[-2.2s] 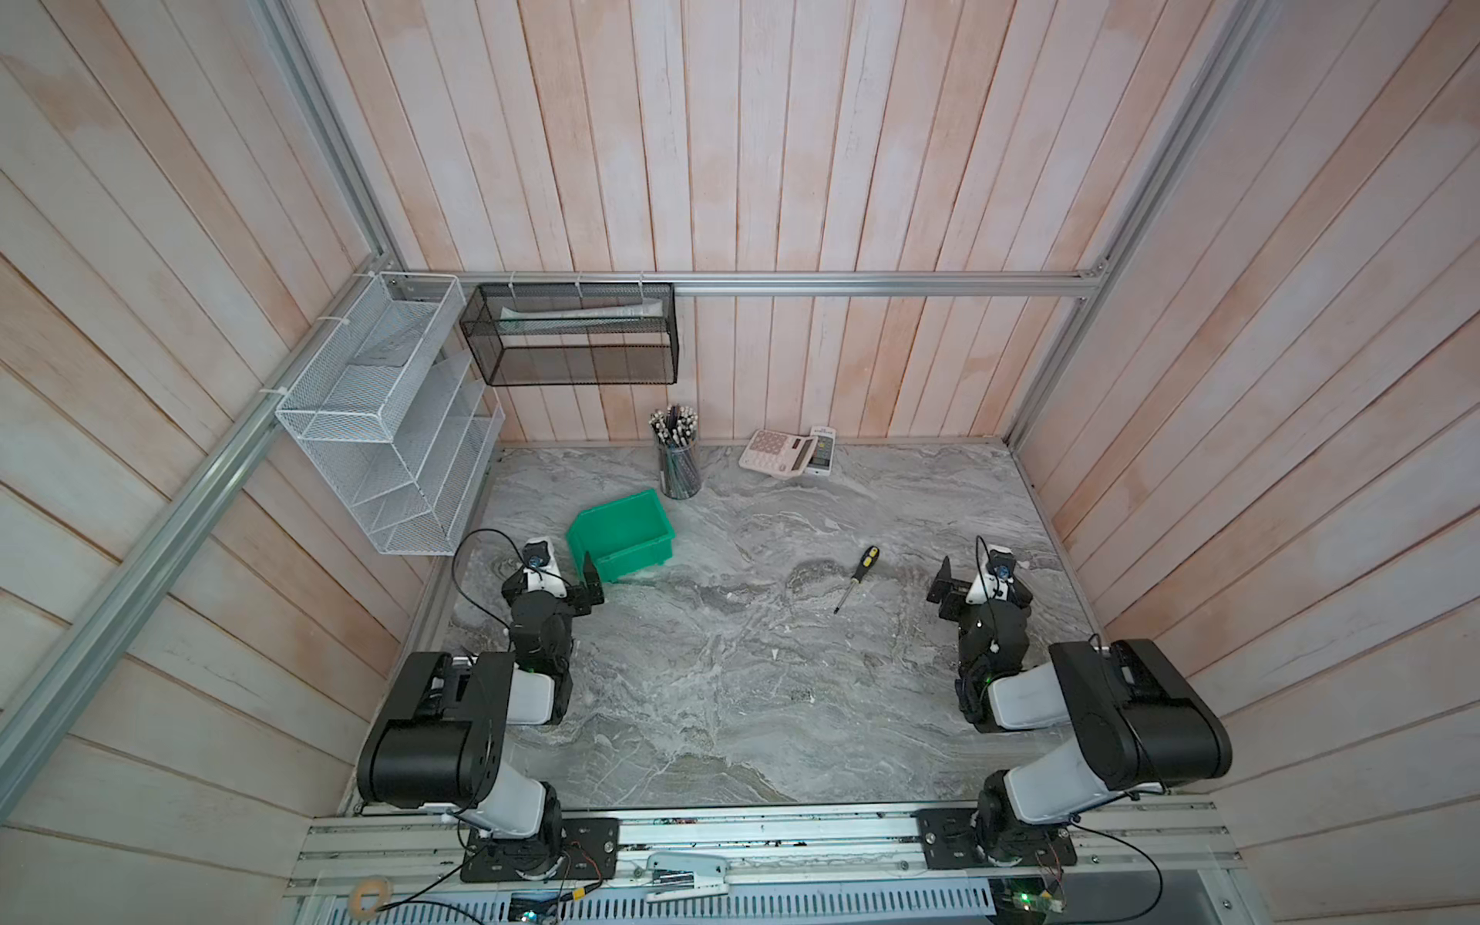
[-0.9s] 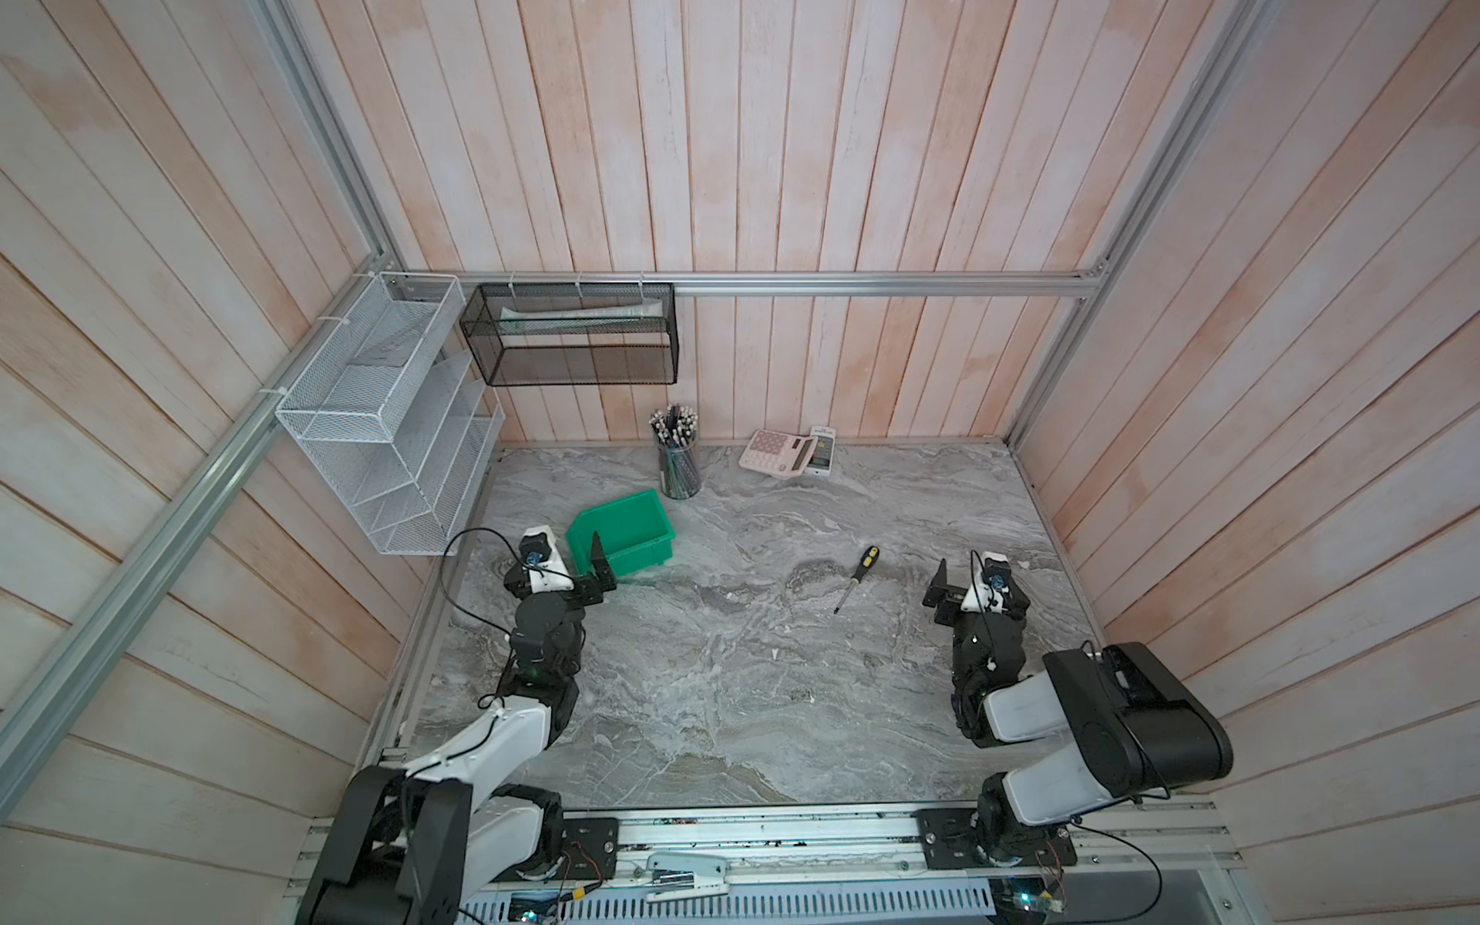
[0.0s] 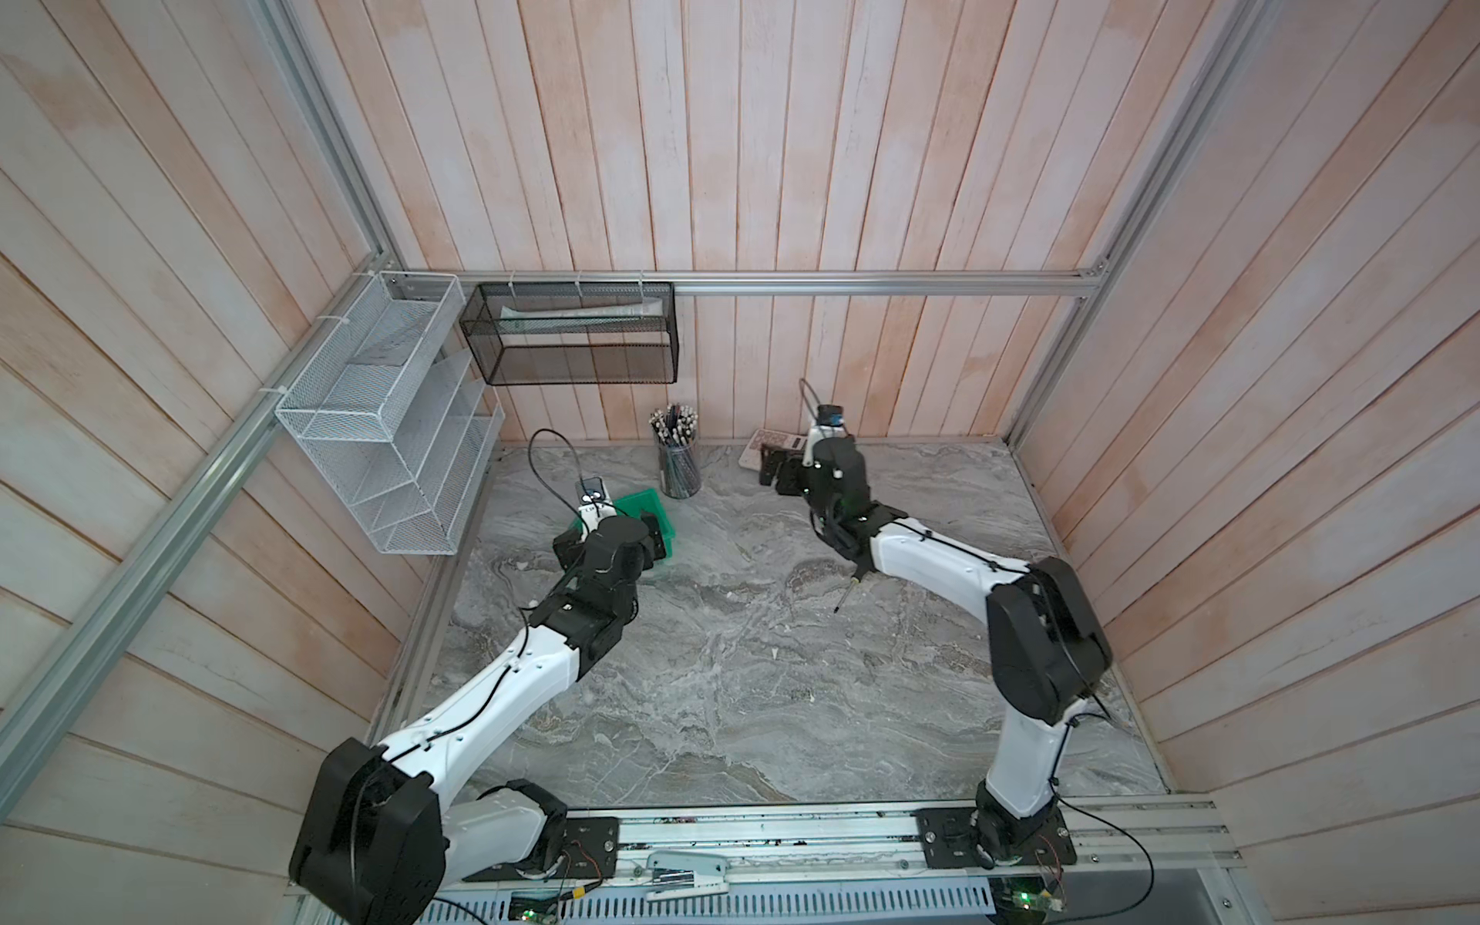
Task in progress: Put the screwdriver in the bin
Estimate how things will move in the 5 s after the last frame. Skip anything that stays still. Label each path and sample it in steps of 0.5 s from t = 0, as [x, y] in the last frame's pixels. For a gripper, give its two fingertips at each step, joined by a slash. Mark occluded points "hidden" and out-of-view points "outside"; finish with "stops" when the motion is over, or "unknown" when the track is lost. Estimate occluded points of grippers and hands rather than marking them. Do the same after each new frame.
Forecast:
green plastic bin: [620, 534] [618, 534] [643, 549] [712, 561] [784, 559] stops
black and yellow screwdriver: [860, 571] [860, 571] [860, 571] [860, 571] [860, 571] [860, 571] [860, 574] [857, 559] [850, 517] [822, 511] [780, 550]
robot's left gripper: [579, 528]/[640, 513] [562, 572]/[612, 549] [561, 579]/[605, 553] [578, 581]/[621, 557] [600, 584]/[644, 565] [730, 554]/[780, 556] [722, 529]/[775, 537] [711, 542]/[759, 541] [717, 538]/[764, 539] [710, 523]/[757, 532] [706, 541]/[753, 546]
robot's right gripper: [767, 446]/[816, 451] [639, 525]/[688, 525] [648, 529]/[697, 523] [769, 531]/[818, 517] [744, 524]/[794, 512] [858, 549]/[906, 558] [854, 558]/[883, 565] [858, 552]/[871, 554] [858, 481]/[870, 485] [803, 473]/[812, 478] [776, 522]/[786, 527]

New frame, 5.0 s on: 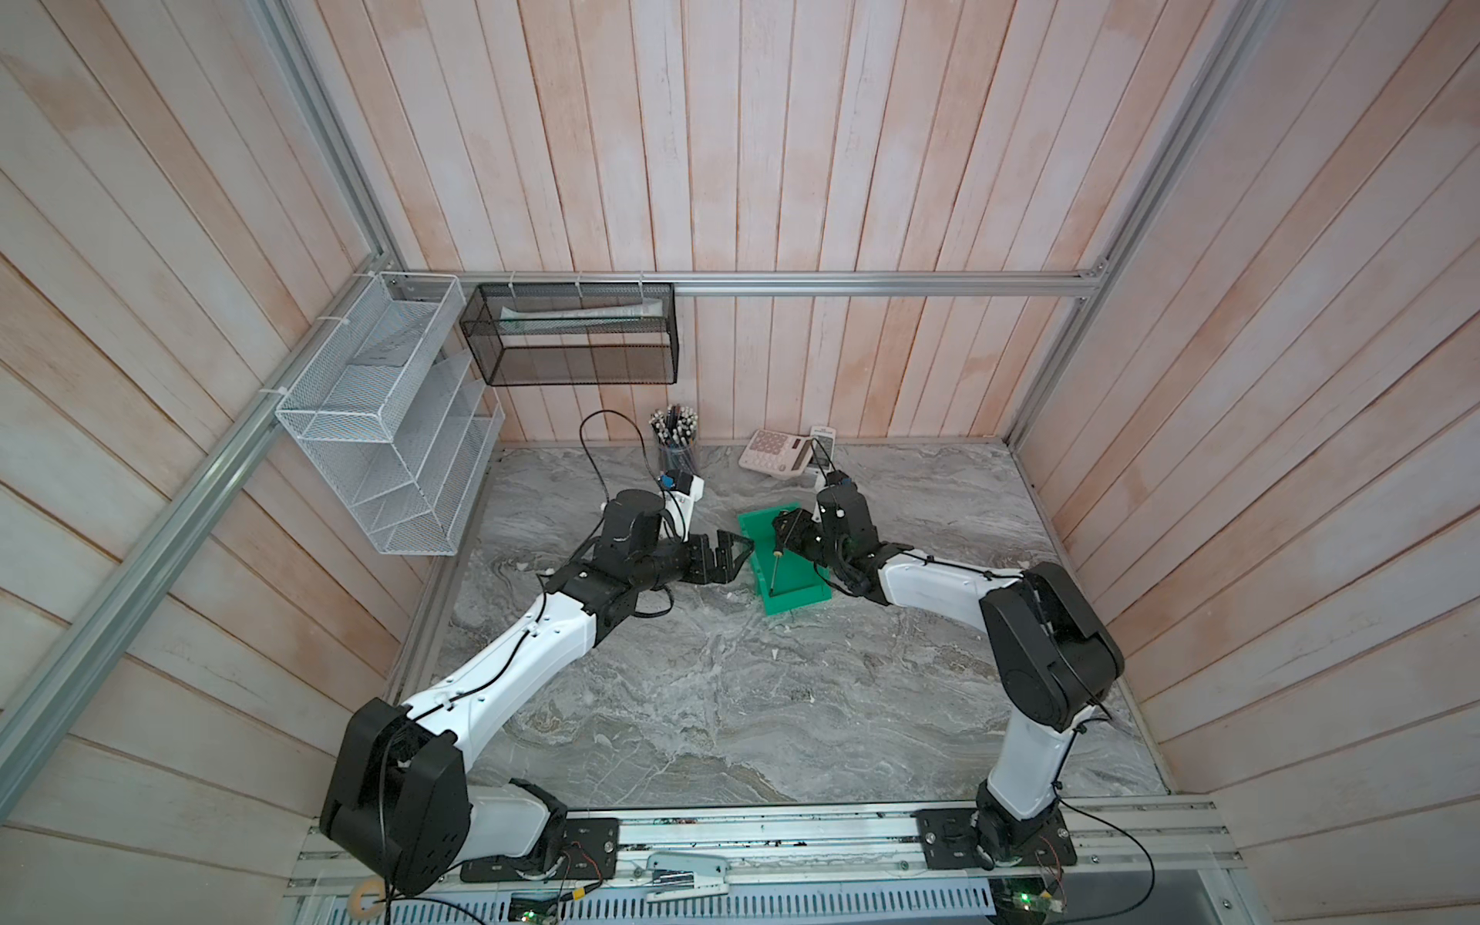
robot's left gripper: [706, 541]/[753, 546] [707, 543]/[753, 547] [704, 543]/[750, 546] [703, 542]/[749, 545] [703, 542]/[749, 545] [703, 542]/[749, 545] [703, 542]/[749, 545] [695, 534]/[743, 538] [667, 519]/[719, 520] [485, 585]/[541, 549] [486, 592]/[539, 558]
robot's right gripper: [775, 521]/[785, 526] [786, 517]/[797, 522] [782, 528]/[794, 532] [782, 518]/[794, 523] [784, 519]/[795, 525] [779, 518]/[797, 527] [776, 513]/[798, 523] [796, 479]/[845, 491] [945, 514]/[1004, 538] [967, 544]/[1027, 572] [966, 568]/[1026, 595]

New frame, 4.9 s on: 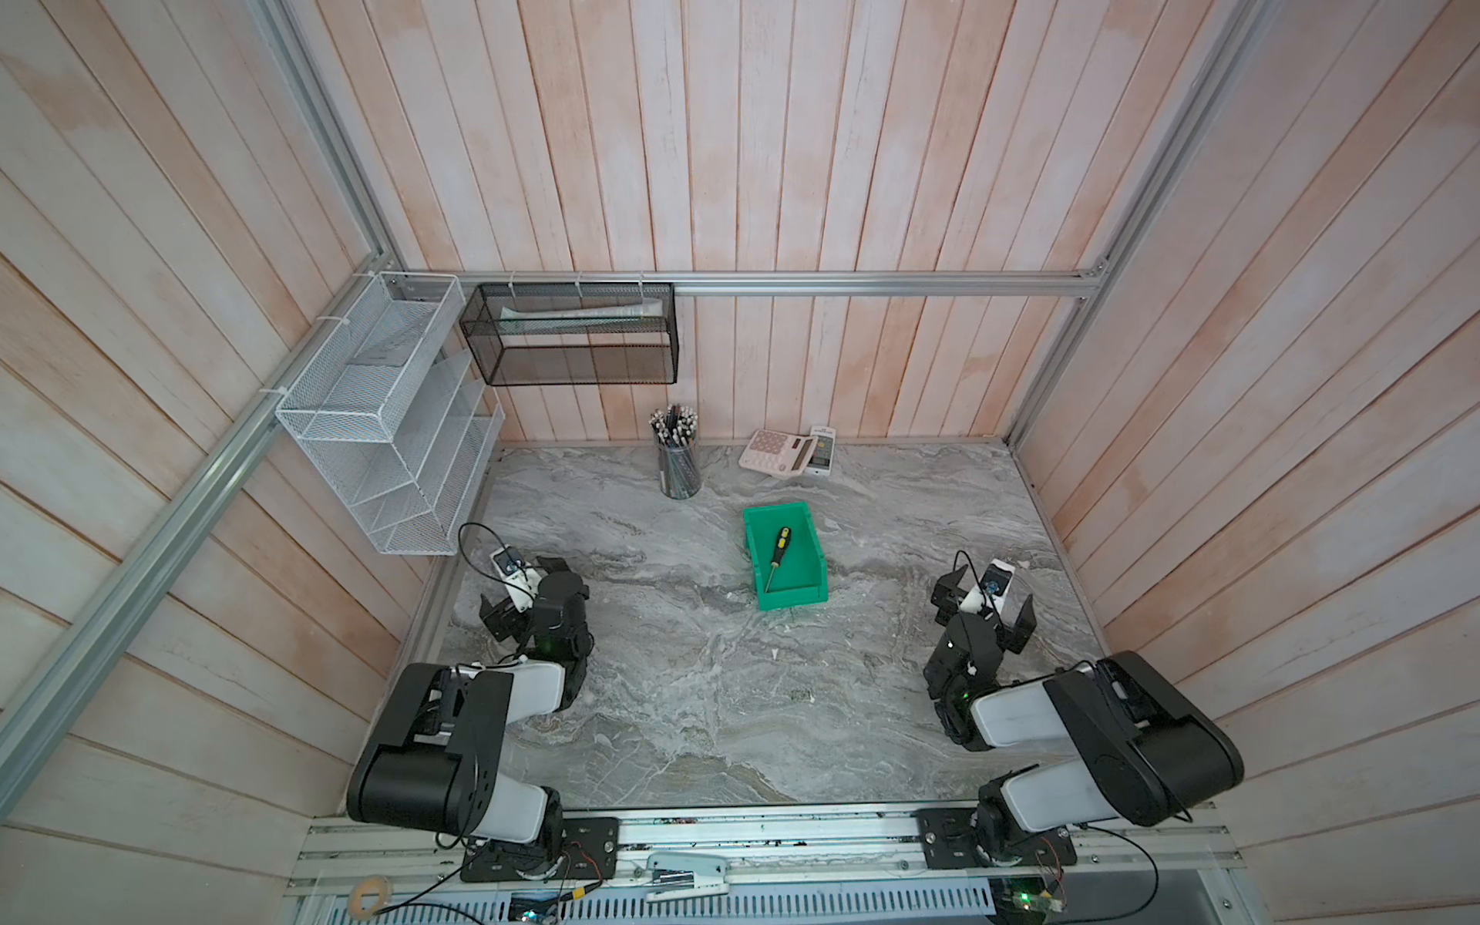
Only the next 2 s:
robot's left gripper: [485, 596]/[536, 561] [510, 578]/[569, 558] [525, 586]/[586, 575] [523, 553]/[582, 544] [532, 563]/[590, 555]
robot's right gripper: [968, 568]/[1028, 596] [951, 579]/[1012, 597] [953, 571]/[1015, 589] [950, 585]/[1014, 599] [955, 551]/[1014, 566]

